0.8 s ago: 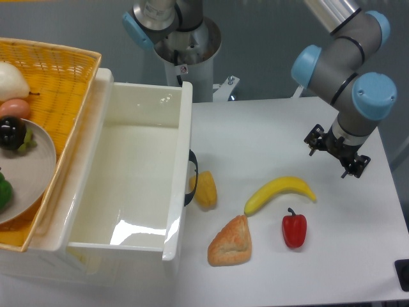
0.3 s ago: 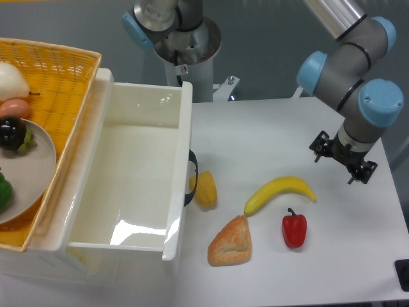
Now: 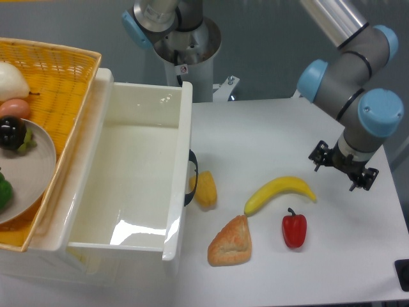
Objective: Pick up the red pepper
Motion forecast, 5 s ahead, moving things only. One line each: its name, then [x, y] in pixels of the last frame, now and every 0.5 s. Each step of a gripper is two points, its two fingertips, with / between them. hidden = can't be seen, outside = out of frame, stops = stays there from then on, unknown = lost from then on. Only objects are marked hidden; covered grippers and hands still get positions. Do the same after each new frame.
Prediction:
red pepper: [294, 230] [294, 230] [294, 230] [294, 230] [294, 230] [294, 230] [294, 230] [294, 230] [294, 230] [298, 226] [302, 223]
gripper: [350, 187]/[318, 169] [344, 201]/[311, 189] [334, 205]/[300, 201] [330, 206]/[296, 204] [320, 210]/[287, 213] [309, 216]/[276, 220] [315, 219]/[282, 223] [312, 221]/[279, 224] [308, 224]/[279, 227] [300, 226]/[285, 227] [297, 226]/[293, 226]

